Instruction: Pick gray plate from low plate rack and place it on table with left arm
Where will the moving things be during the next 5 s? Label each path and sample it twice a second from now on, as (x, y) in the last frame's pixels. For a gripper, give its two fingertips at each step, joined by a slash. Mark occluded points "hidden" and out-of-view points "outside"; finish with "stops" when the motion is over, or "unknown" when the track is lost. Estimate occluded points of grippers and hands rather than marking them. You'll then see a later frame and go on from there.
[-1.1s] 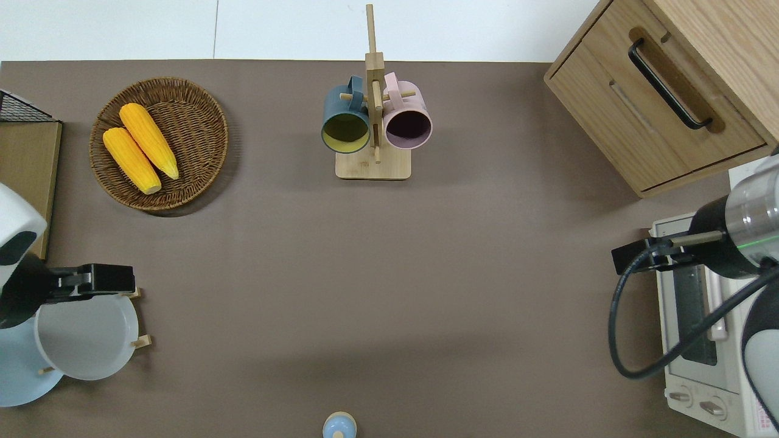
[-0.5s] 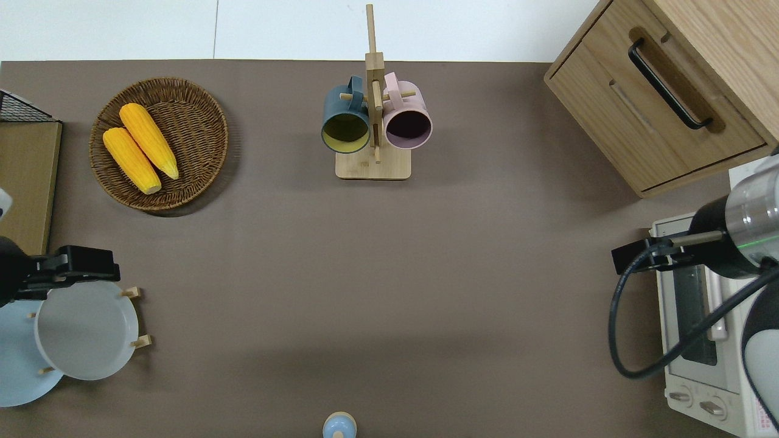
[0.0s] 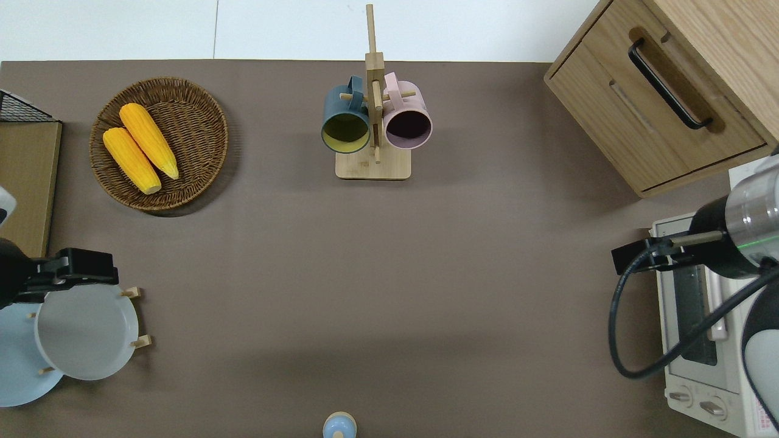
gray plate: (86, 330) (86, 329) (86, 327) (86, 327) (85, 327) (81, 327) (71, 324) (116, 316) (194, 308) (221, 307) (234, 312)
left gripper: (116, 270)/(118, 280) (108, 284)/(105, 293) (100, 299)/(92, 306) (92, 305)/(84, 311) (84, 311)/(76, 315) (74, 314)/(66, 318) (59, 311)/(52, 314) (82, 305)/(77, 310) (158, 300)/(155, 305) (187, 301)/(184, 306) (200, 298)/(196, 305)

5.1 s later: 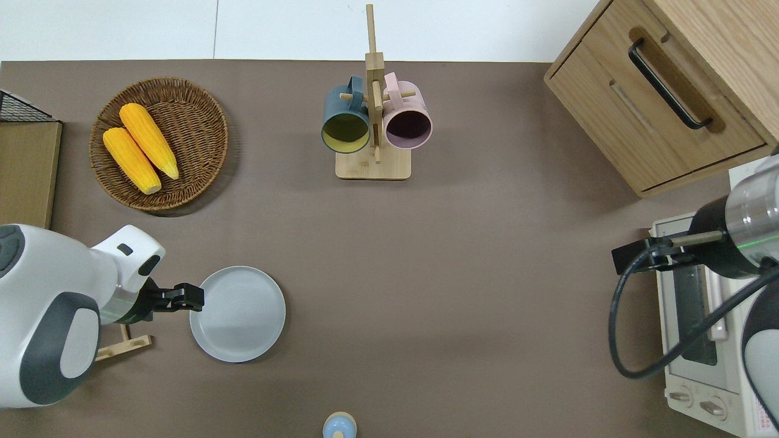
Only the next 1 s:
left gripper: (203, 297)/(200, 304) (159, 264)/(160, 276) (108, 268)/(110, 280)

